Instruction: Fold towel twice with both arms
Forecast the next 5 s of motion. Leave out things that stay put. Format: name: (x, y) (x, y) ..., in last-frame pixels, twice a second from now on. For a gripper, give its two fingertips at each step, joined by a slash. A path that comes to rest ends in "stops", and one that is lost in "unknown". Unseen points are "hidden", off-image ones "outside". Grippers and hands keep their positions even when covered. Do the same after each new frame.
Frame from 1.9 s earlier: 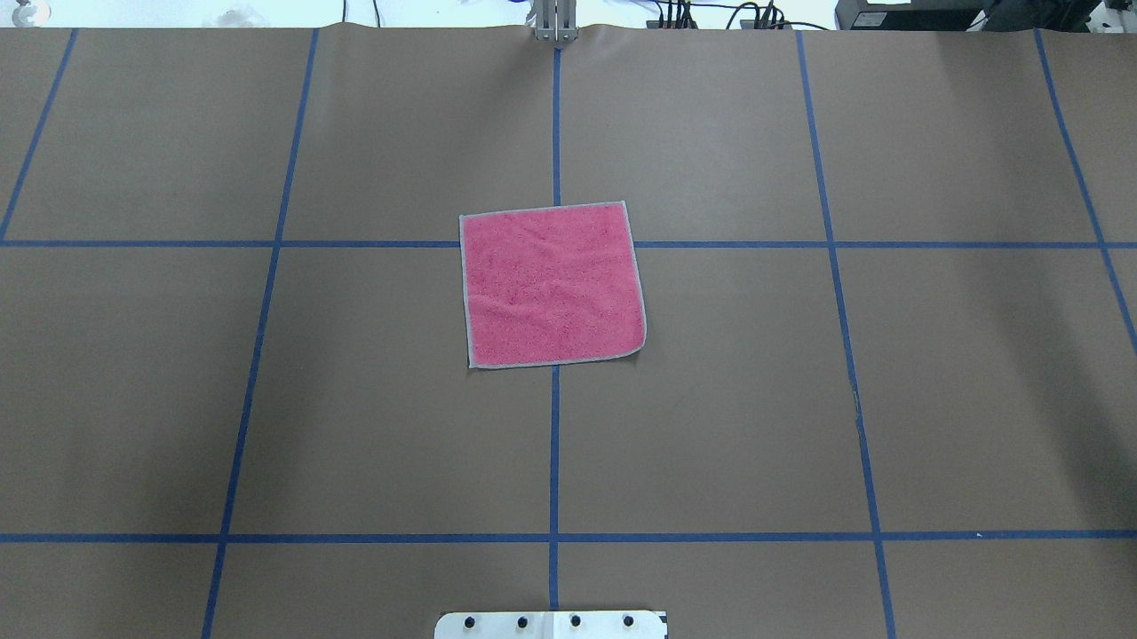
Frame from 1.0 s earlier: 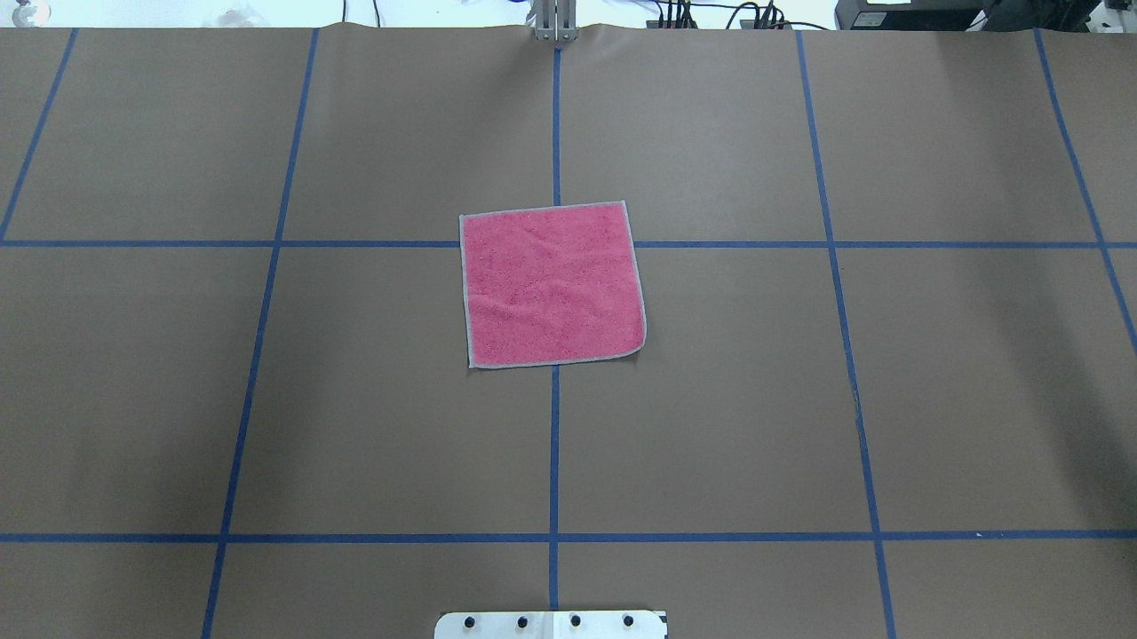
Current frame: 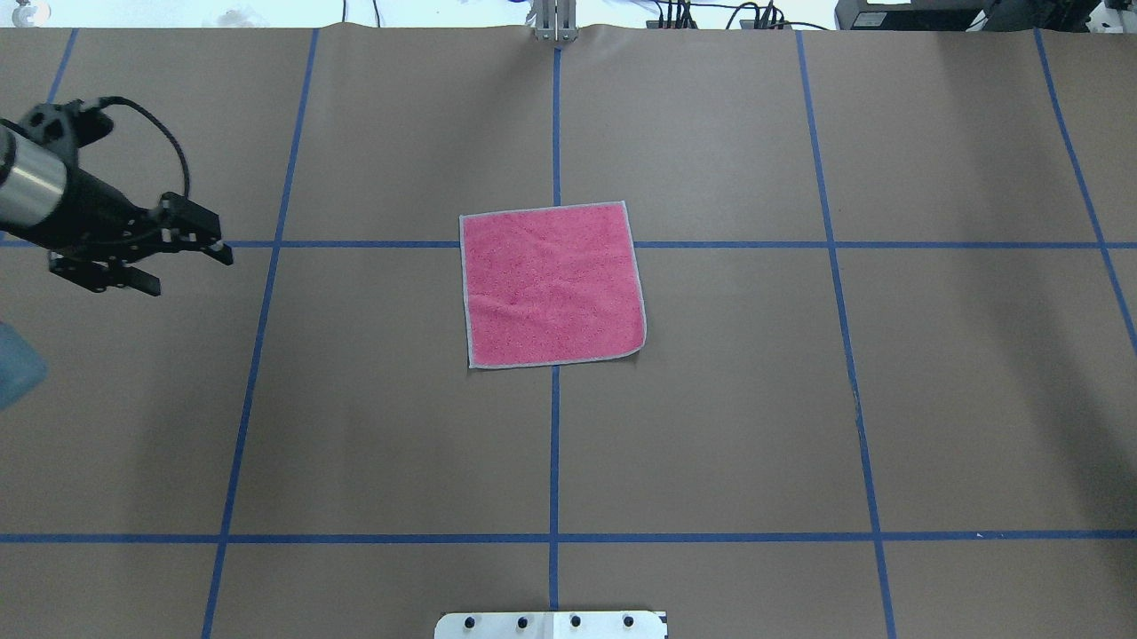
robot's left gripper: (164, 291)/(231, 263) (378, 356)/(440, 322) (453, 365)/(504, 337) (464, 364)/(505, 341) (464, 365)/(502, 344) (464, 369)/(498, 349) (465, 370)/(492, 354) (469, 374)/(490, 362) (476, 376)/(483, 372) (481, 376)/(481, 376) (485, 376)/(485, 376)
robot's right gripper: outside outside outside (1132, 268)/outside (1127, 269)/outside (1124, 271)/outside (1121, 272)/outside (1120, 273)/outside (1114, 272)/outside (1081, 253)/outside (977, 216)/(1042, 224)

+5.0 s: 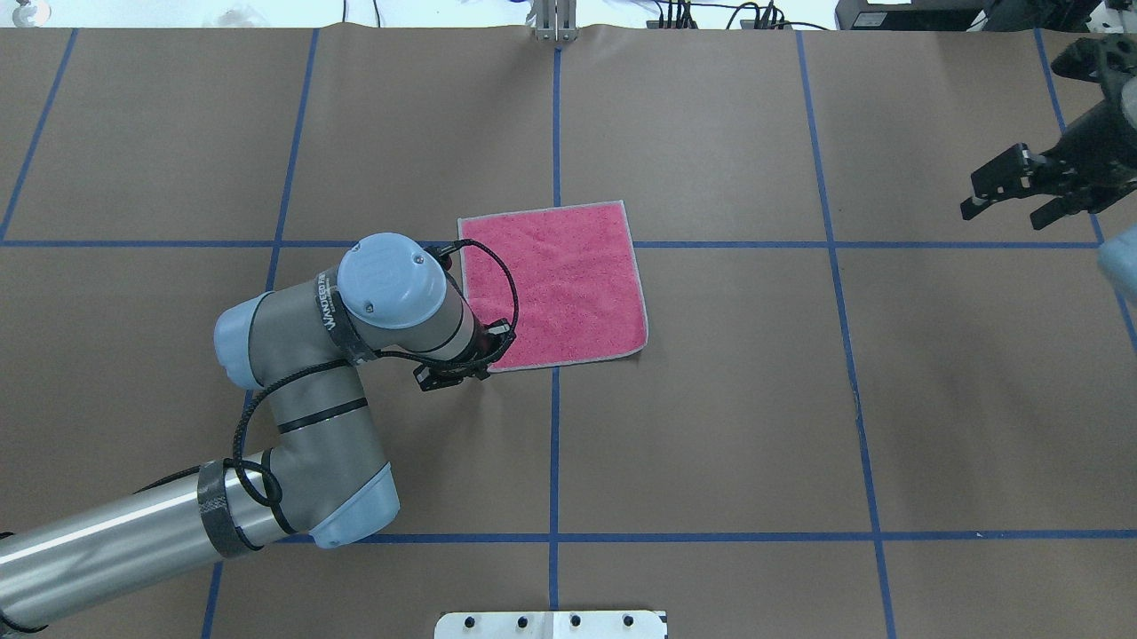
pink and grey towel: (552, 288) (552, 288) (552, 288) (552, 288) (552, 288) (552, 288) (552, 288) (553, 289) (556, 294) (564, 306) (565, 311)
robot's right gripper: (988, 218)/(1053, 224) (804, 231)/(869, 254) (667, 296)/(726, 328) (629, 318)/(681, 350) (624, 320)/(665, 344) (629, 331)/(659, 349) (640, 340)/(645, 343) (645, 338)/(645, 339) (643, 343)/(643, 343) (647, 362)/(647, 362) (648, 370)/(648, 370)

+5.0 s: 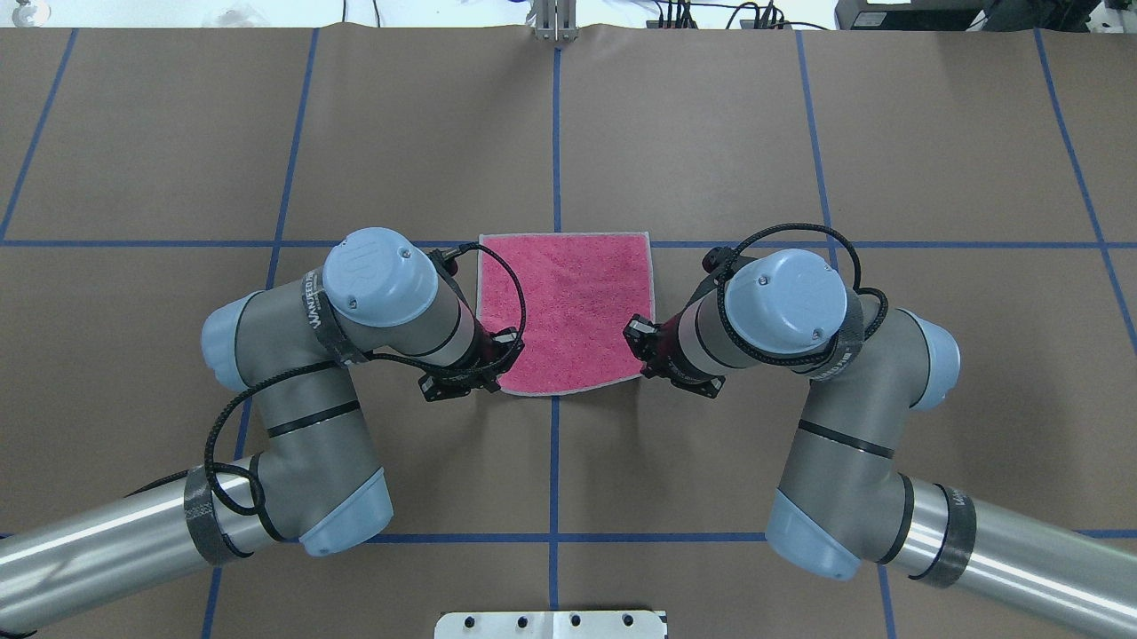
pink and grey towel: (565, 311) (568, 315) (570, 308) (571, 298) (573, 290) (573, 286) (572, 283) stops
robot's left gripper: (497, 387)/(497, 387) (500, 387)/(500, 387) (499, 374)/(499, 374) (488, 338)/(488, 338) (486, 305)/(486, 305) (487, 279)/(487, 279) (489, 271)/(489, 271) (488, 266)/(488, 266) (486, 263)/(486, 263) (472, 265)/(495, 250) (455, 258)/(507, 220)
robot's right gripper: (648, 370)/(648, 370) (658, 378)/(658, 378) (660, 373)/(660, 374) (668, 331)/(668, 331) (667, 301)/(667, 301) (655, 284)/(656, 284) (655, 264)/(655, 265) (654, 254)/(654, 255) (652, 245)/(653, 246) (635, 220)/(669, 251) (634, 210)/(679, 254)

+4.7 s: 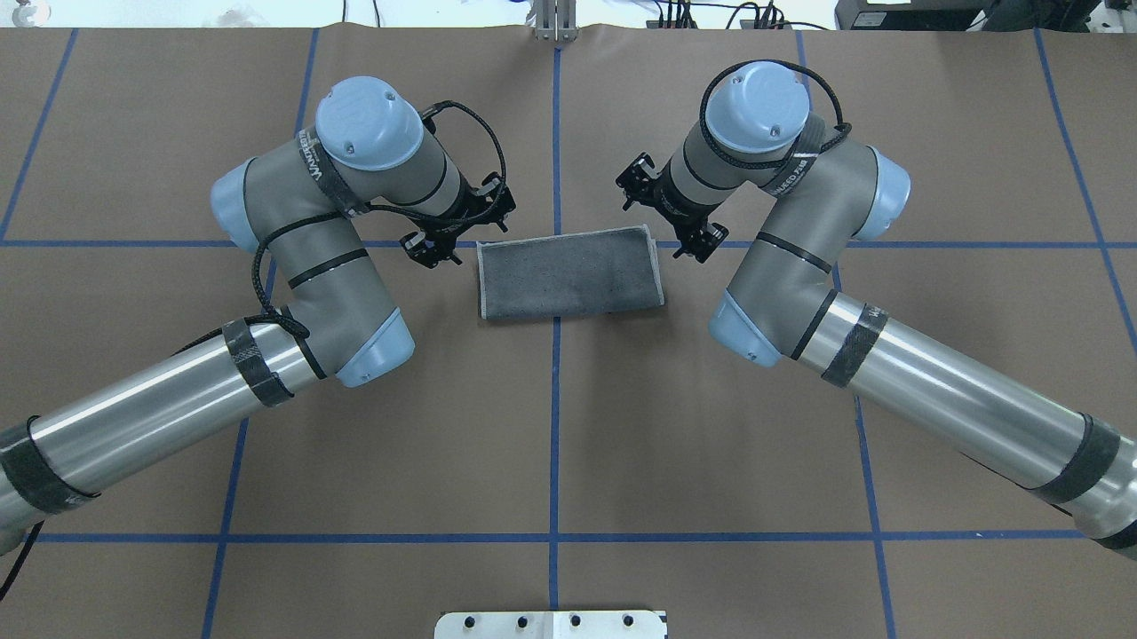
pink and grey towel: (570, 275) (570, 275) (570, 275) (570, 275) (569, 275) (569, 278) (571, 303) (571, 350) (572, 396) stops
robot's left gripper: (464, 260)/(500, 235) (457, 257)/(509, 219) (457, 255)/(510, 217) (456, 256)/(509, 218) (455, 257)/(508, 219) (455, 257)/(508, 219) (456, 255)/(509, 217) (458, 254)/(511, 216) (458, 255)/(512, 217) (466, 289)/(519, 254) (482, 332)/(529, 310)
robot's right gripper: (633, 212)/(674, 251) (636, 222)/(681, 268) (631, 274)/(670, 321) (638, 287)/(665, 323) (647, 288)/(661, 306) (652, 295)/(652, 296) (652, 319)/(653, 320) (616, 407)/(617, 408) (588, 448)/(593, 455) (603, 349)/(636, 399) (659, 238)/(704, 297)

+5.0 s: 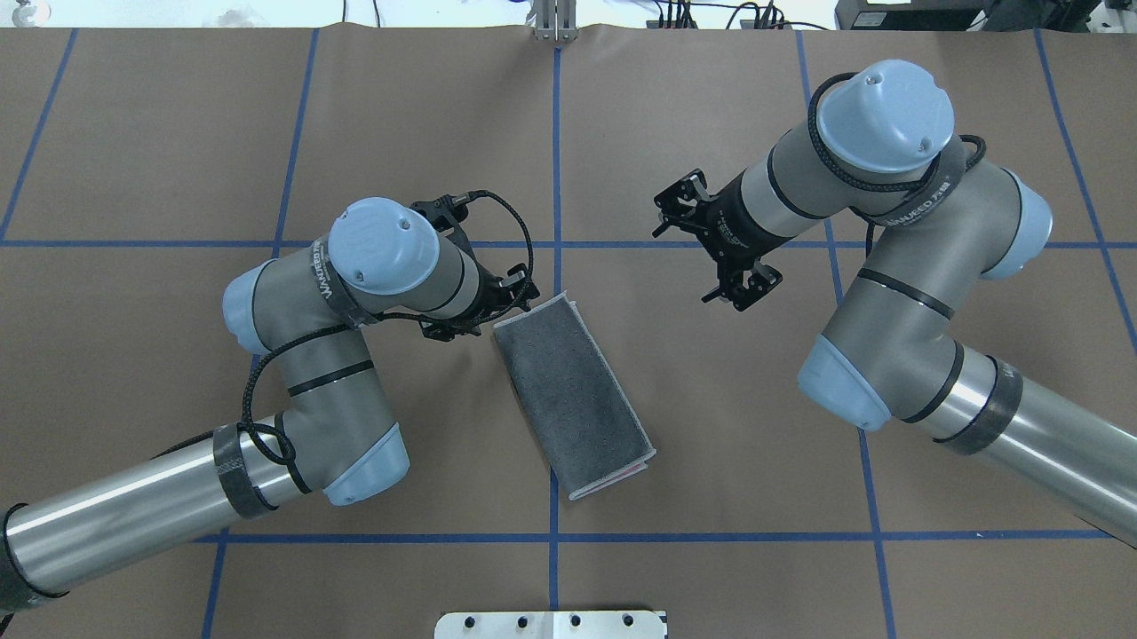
pink and grey towel: (572, 396) (572, 396) (572, 396) (572, 396) (572, 396) (571, 392) (567, 369) (562, 338) (560, 327) stops
robot's left gripper: (481, 330)/(528, 307) (488, 335)/(527, 322) (486, 336)/(521, 325) (491, 335)/(517, 327) (496, 334)/(513, 329) (504, 329)/(504, 329) (522, 290)/(523, 290) (536, 238)/(537, 237) (505, 244)/(552, 223) (446, 307)/(500, 272) (446, 366)/(498, 326)
robot's right gripper: (656, 242)/(701, 301) (673, 223)/(719, 279) (676, 224)/(722, 279) (679, 226)/(724, 281) (681, 225)/(726, 281) (691, 223)/(736, 279) (699, 217)/(743, 273) (705, 212)/(748, 269) (705, 210)/(749, 266) (716, 203)/(761, 258) (749, 198)/(796, 250)

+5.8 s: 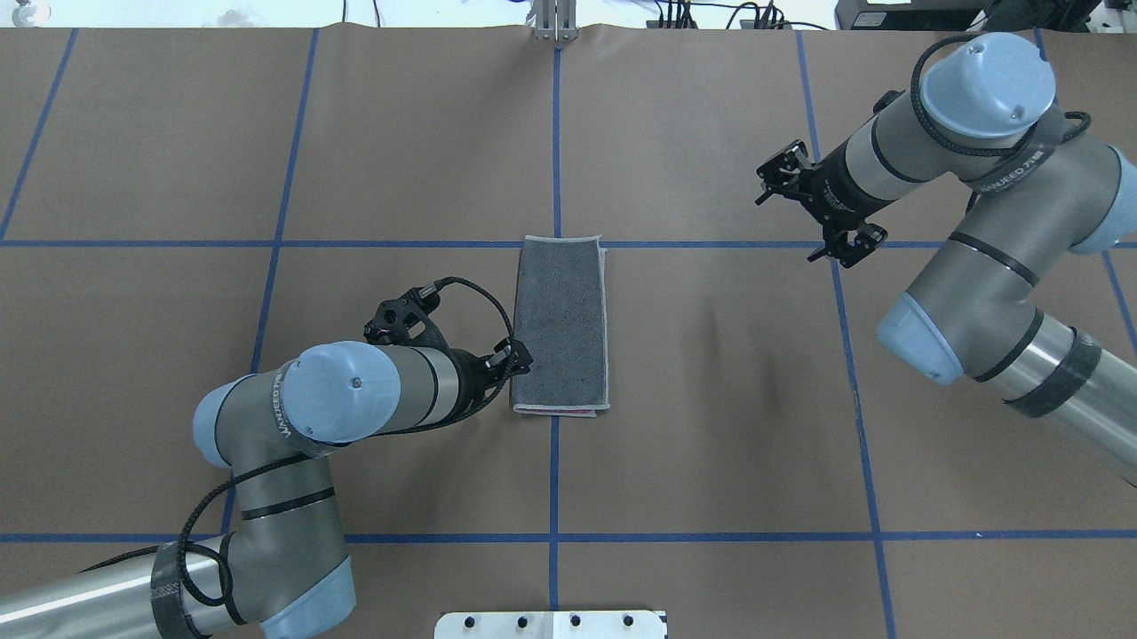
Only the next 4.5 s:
pink and grey towel: (560, 327) (560, 327) (560, 327) (560, 327) (560, 327) (560, 327) (562, 327) (563, 325) (562, 314) (563, 290)
robot's left gripper: (486, 397)/(527, 367) (502, 402)/(538, 377) (510, 410)/(540, 390) (513, 411)/(538, 394) (515, 410)/(536, 396) (519, 408)/(533, 399) (529, 404)/(529, 404) (548, 396)/(548, 396) (547, 349)/(548, 349) (554, 288)/(554, 287)
robot's right gripper: (763, 203)/(811, 254) (762, 204)/(810, 255) (761, 204)/(809, 255) (760, 204)/(808, 255) (760, 203)/(808, 254) (761, 202)/(809, 253) (766, 194)/(814, 247) (778, 185)/(825, 239) (794, 179)/(841, 233) (800, 184)/(847, 237)

